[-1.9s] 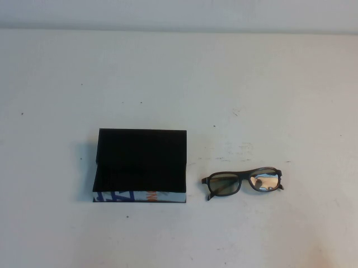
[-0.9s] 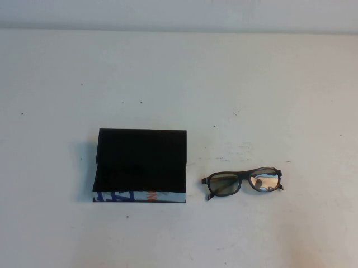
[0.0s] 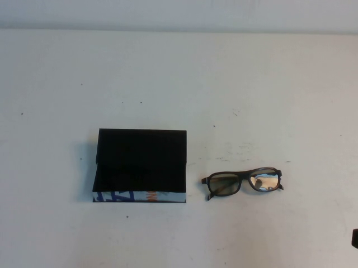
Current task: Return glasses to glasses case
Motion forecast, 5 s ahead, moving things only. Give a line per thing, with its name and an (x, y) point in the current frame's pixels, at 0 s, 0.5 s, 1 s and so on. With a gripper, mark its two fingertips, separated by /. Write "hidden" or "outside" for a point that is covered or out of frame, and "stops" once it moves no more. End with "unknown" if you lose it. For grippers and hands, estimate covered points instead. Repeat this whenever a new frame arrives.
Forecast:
dark-framed glasses: (243, 182) (243, 182) (243, 182) (243, 182) (243, 182) (240, 181) (239, 180) (238, 179) (241, 177) (227, 169) (178, 171)
robot's right gripper: outside (336, 243)/(336, 243) (265, 215)/(266, 215) (255, 180)/(252, 161) (249, 178)/(244, 160) (246, 181)/(241, 163) (241, 184)/(235, 167) (242, 183)/(237, 169) (241, 181)/(239, 175) (235, 174)/(235, 171) (149, 170)/(149, 167)

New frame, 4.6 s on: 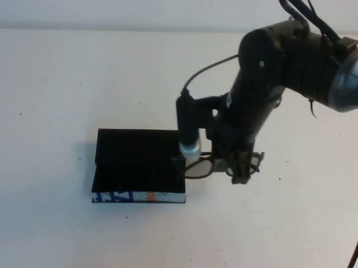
dark-framed glasses: (218, 165) (168, 173) (139, 178) (141, 178) (142, 179) stops
robot's left gripper: outside outside outside outside outside outside outside outside outside outside (36, 225)/(36, 225)
robot's right gripper: (219, 166)/(218, 163) (140, 174)/(140, 171) (134, 180)/(134, 178) (140, 177)/(140, 174) (141, 180)/(141, 177) (140, 184)/(141, 175) (144, 167)/(144, 150) (187, 143)/(188, 142) (179, 138)/(179, 138) (182, 136)/(182, 136) (190, 114)/(190, 114)

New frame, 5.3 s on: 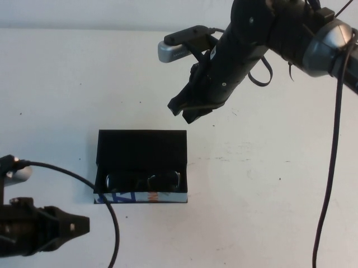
black glasses case with printed side: (142, 166) (142, 166) (142, 166) (142, 166) (141, 167) (141, 170) (140, 177) (139, 184) stops
robot's left gripper: (92, 226)/(92, 226) (116, 214)/(116, 214) (120, 207)/(120, 207) (120, 207)/(120, 207) (120, 207)/(120, 207) (120, 207)/(120, 207) (120, 207)/(120, 207) (114, 216)/(114, 216) (92, 191)/(92, 191) outside outside
robot's right gripper: (189, 117)/(189, 117) (174, 98)/(174, 98) (165, 101)/(165, 101) (156, 115)/(156, 115) (158, 131)/(158, 131) (151, 131)/(151, 131) (139, 143)/(139, 143) (139, 175)/(139, 175) (146, 181)/(146, 181) (173, 127)/(173, 127) (289, 190)/(289, 190)

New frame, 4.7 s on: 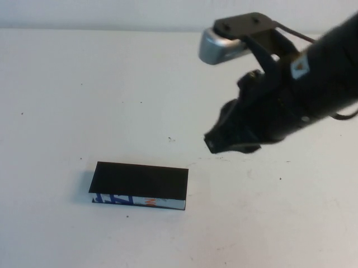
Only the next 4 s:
robot's right gripper: (212, 140)/(212, 140) (344, 213)/(344, 213) outside outside outside outside stops

